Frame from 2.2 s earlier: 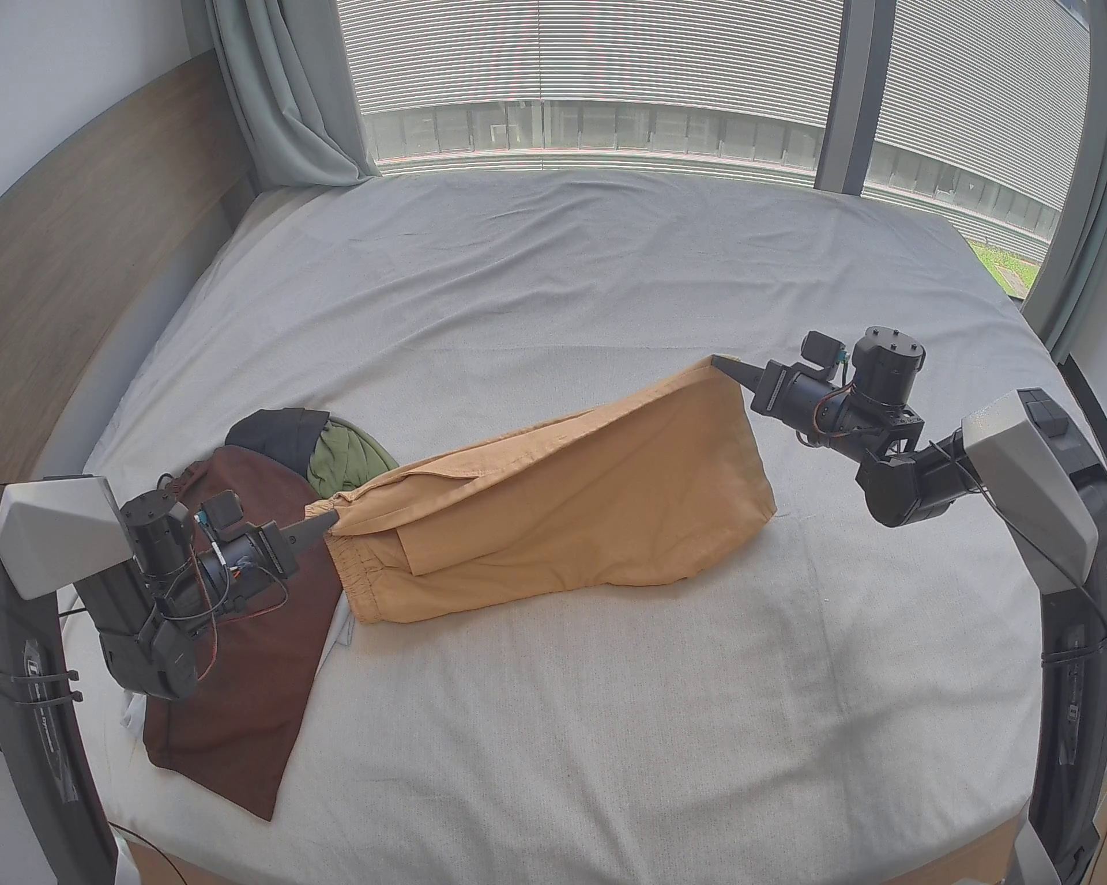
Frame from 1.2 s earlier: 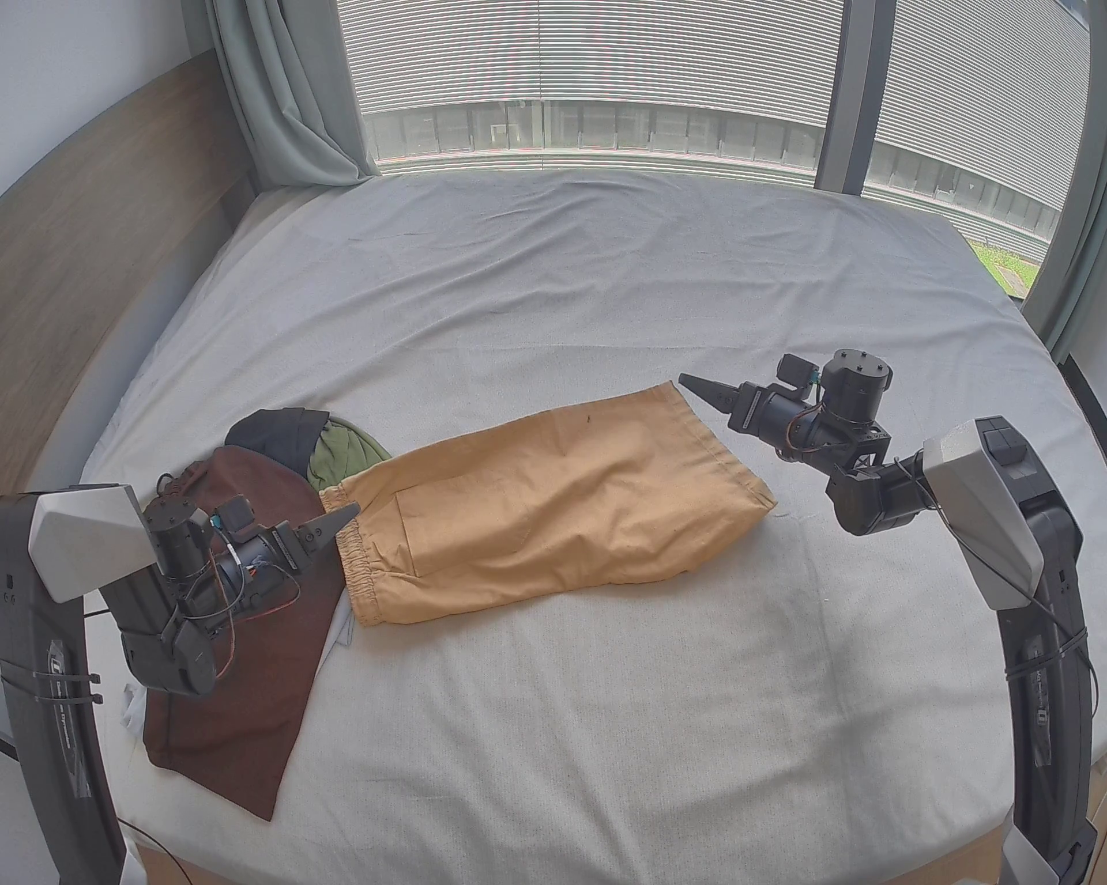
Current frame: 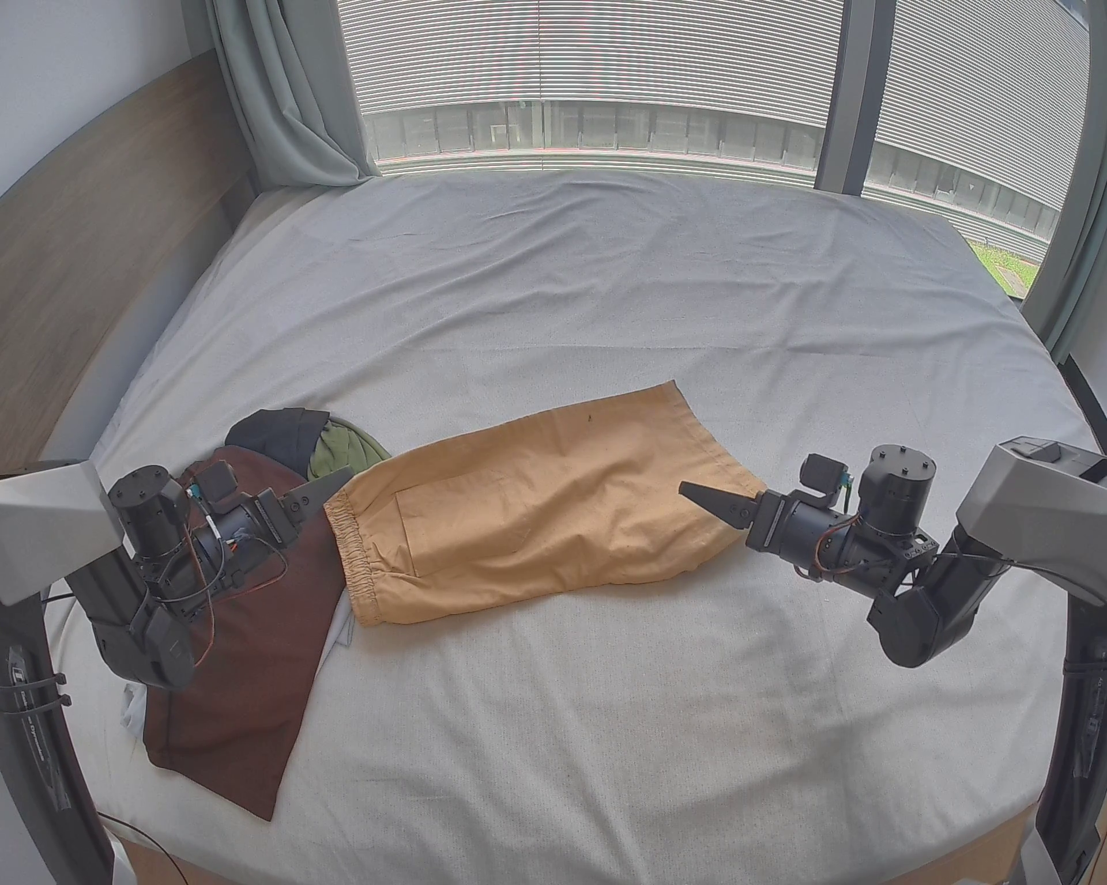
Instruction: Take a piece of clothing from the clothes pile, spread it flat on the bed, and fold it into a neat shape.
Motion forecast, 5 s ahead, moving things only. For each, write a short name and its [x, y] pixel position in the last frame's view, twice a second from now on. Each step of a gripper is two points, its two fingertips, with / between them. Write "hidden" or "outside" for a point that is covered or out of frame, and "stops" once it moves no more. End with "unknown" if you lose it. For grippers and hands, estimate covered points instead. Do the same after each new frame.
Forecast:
tan shorts: [548, 506] [548, 506] [548, 506] [548, 506] [548, 506] [549, 507] [550, 508] [562, 532] [583, 571] [596, 595] [597, 596]
robot's left gripper: [316, 490]/[351, 474] [320, 483]/[356, 470] [322, 480]/[359, 468] [323, 481]/[360, 469] [323, 481]/[360, 468] [323, 481]/[360, 468] [324, 482]/[360, 470] [324, 484]/[361, 471] [329, 481]/[366, 469] [333, 494]/[376, 498] [346, 513]/[387, 524]
robot's right gripper: [684, 485]/[722, 494] [695, 510]/[732, 515] [690, 526]/[727, 530] [671, 561]/[708, 565] [634, 565]/[673, 575] [601, 543]/[640, 558] [615, 550]/[637, 559] [629, 575]/[632, 576] [655, 623]/[657, 624] [682, 648]/[685, 648] [654, 695]/[709, 690]

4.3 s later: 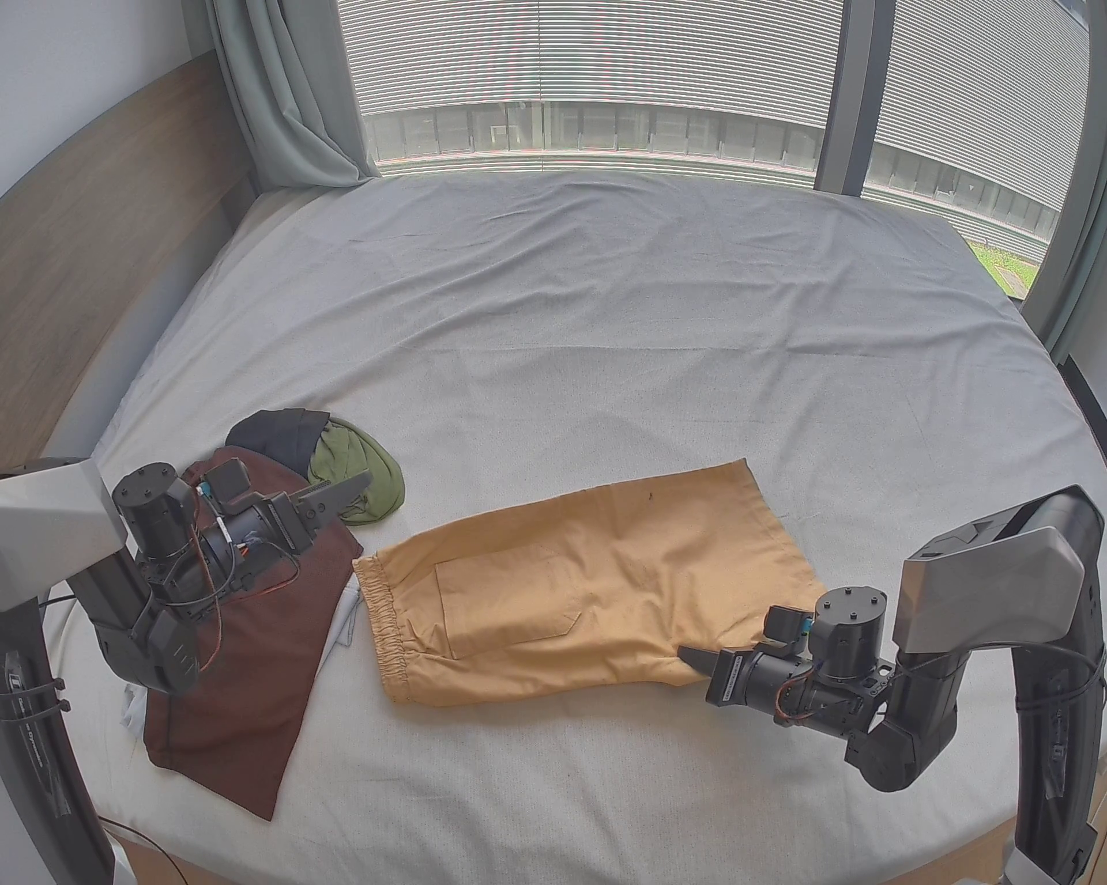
robot's left gripper: [331, 486]/[369, 478] [343, 510]/[385, 519] [341, 502]/[382, 515] [339, 500]/[378, 511] [345, 511]/[382, 524] [359, 555]/[396, 565] [372, 609]/[410, 615] [378, 632]/[415, 636] [385, 650]/[423, 654] [396, 648]/[430, 641] [402, 640]/[436, 633]
robot's right gripper: [681, 646]/[684, 646] [675, 659]/[696, 659] [649, 748]/[700, 733] [651, 675]/[694, 652] [687, 581]/[726, 567] [706, 558]/[744, 546] [706, 562]/[744, 551] [703, 567]/[741, 556] [696, 577]/[736, 565] [693, 583]/[733, 571] [692, 586]/[732, 574]

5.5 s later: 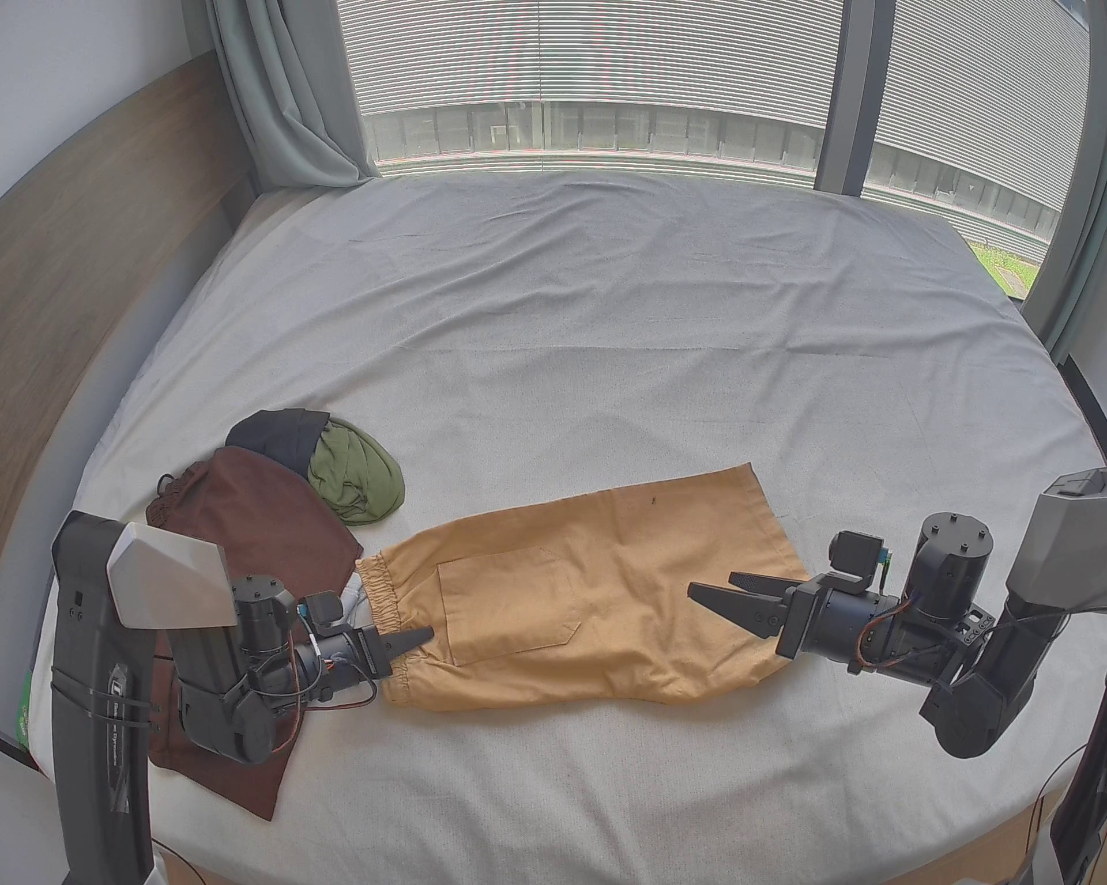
tan shorts: [598, 596] [588, 595] [572, 596] [539, 600] [515, 603] [516, 606] [523, 607] [531, 608] [553, 608] [574, 608] [594, 609]
robot's left gripper: [427, 634]/[432, 633] [424, 628]/[428, 627] [404, 613]/[407, 612] [363, 590]/[364, 588] [327, 581]/[328, 578] [326, 578]/[326, 575] [355, 580]/[356, 578] [380, 582]/[381, 579] [448, 589]/[451, 587] [499, 590]/[502, 588] [554, 585]/[557, 582]

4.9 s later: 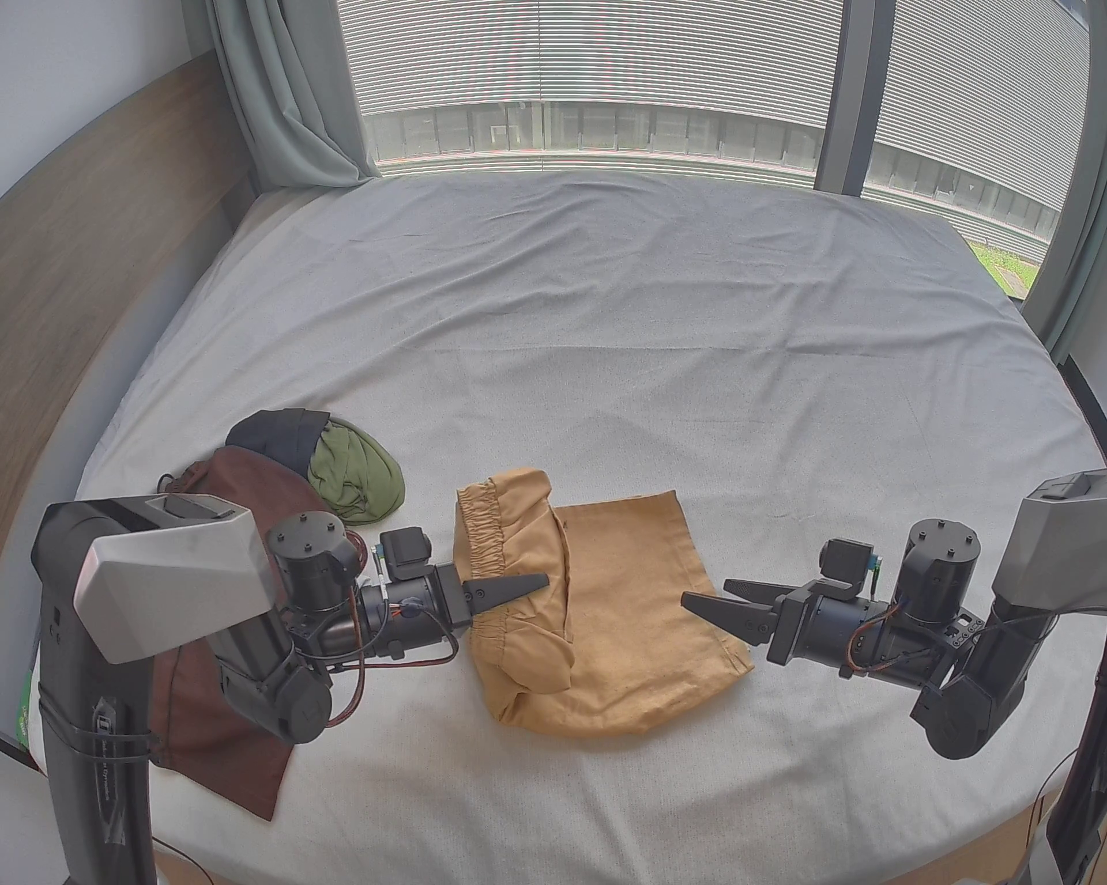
tan shorts: [592, 608] [602, 610] [607, 615] stops
robot's left gripper: [542, 584]/[545, 582] [588, 589]/[591, 586] [601, 606]/[612, 597] [588, 608]/[618, 587] [522, 595]/[553, 582] [444, 570]/[480, 577] [421, 571]/[464, 604] [421, 575]/[464, 606] stops
robot's right gripper: [686, 594]/[727, 581] [687, 589]/[728, 576] [686, 586]/[728, 573] [686, 586]/[728, 573] [676, 601]/[718, 588] [668, 608]/[711, 594] [657, 627]/[701, 612] [658, 652]/[706, 641] [660, 667]/[709, 656] [671, 576]/[719, 571] [670, 559]/[718, 555]

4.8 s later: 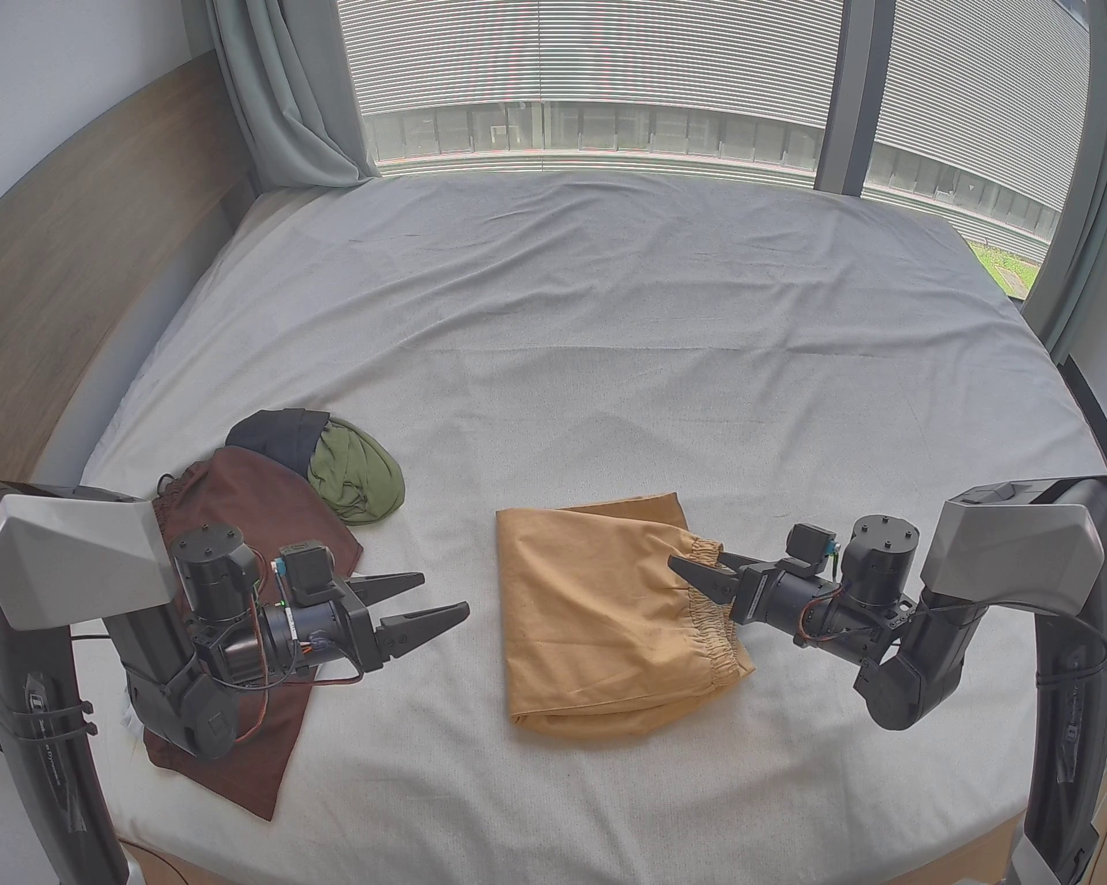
robot's right gripper: [673, 556]/[721, 553] [669, 566]/[718, 563] [689, 565]/[691, 565] [716, 542]/[718, 542] [713, 551]/[720, 551] [708, 585]/[753, 581] [711, 639]/[756, 633] [694, 652]/[737, 656] [668, 636]/[709, 648] [674, 646]/[699, 653] [679, 649]/[687, 651]

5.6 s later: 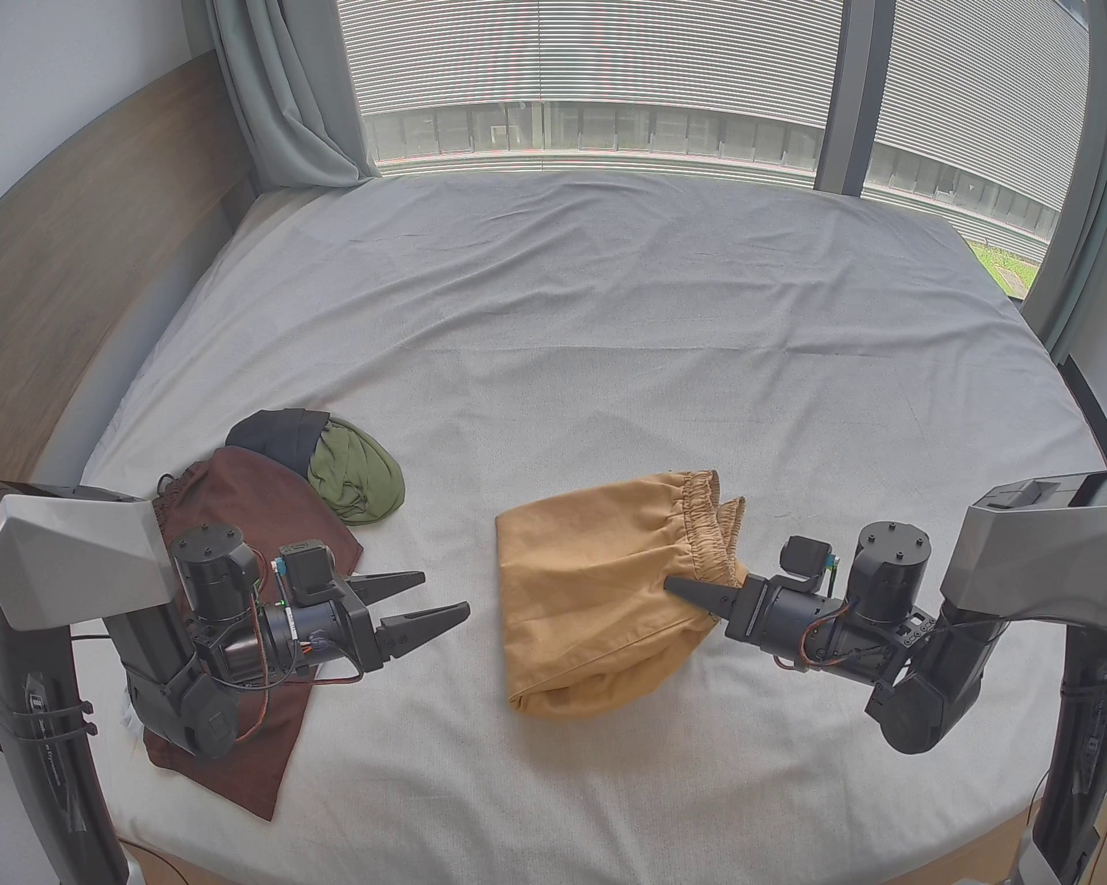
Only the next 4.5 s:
tan shorts: [612, 584] [617, 568] [612, 544] [608, 496] [596, 441] [592, 458] [590, 426] [588, 406] [590, 447] [595, 470]
robot's right gripper: [668, 578]/[676, 581] [666, 543]/[672, 546] [658, 515]/[662, 518] [651, 444]/[655, 447] [635, 383]/[638, 387] [633, 426]/[636, 430] [630, 377]/[633, 381] [624, 341]/[627, 345] [630, 441]/[635, 445] [651, 479]/[656, 483]

